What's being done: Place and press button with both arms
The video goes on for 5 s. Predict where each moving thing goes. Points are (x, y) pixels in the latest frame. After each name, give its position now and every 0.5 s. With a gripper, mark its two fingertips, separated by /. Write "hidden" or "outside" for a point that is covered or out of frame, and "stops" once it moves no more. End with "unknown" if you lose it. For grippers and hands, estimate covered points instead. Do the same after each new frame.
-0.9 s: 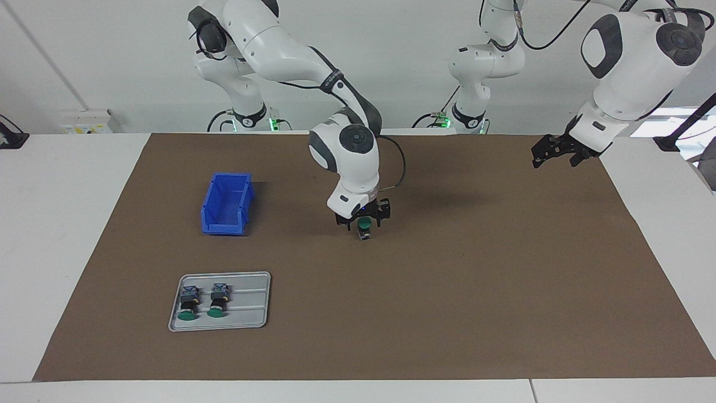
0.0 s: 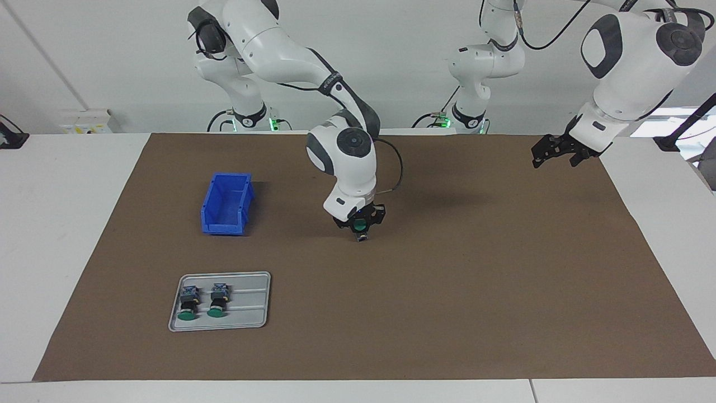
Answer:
green push button: (361, 229) (314, 216) (267, 202) (247, 195) (227, 188) (215, 186) (221, 194) (226, 202) (227, 203) (227, 205) (227, 210)
robot's right gripper: (354, 231)/(366, 230) (321, 227)/(334, 227) (259, 200)/(274, 202) (208, 180)/(221, 184) (213, 177)/(226, 181) (208, 184)/(221, 186) (218, 200)/(230, 201) stops

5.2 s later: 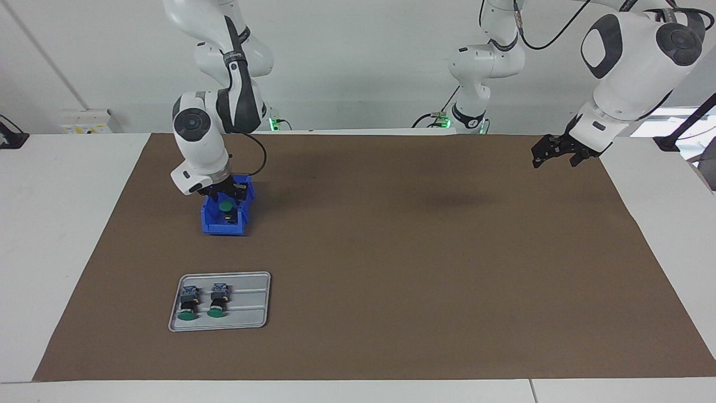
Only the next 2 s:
robot's right gripper: (218, 200)/(237, 203) (214, 200)/(238, 203) (196, 188)/(227, 190) (187, 175)/(225, 177) (175, 153)/(216, 154)

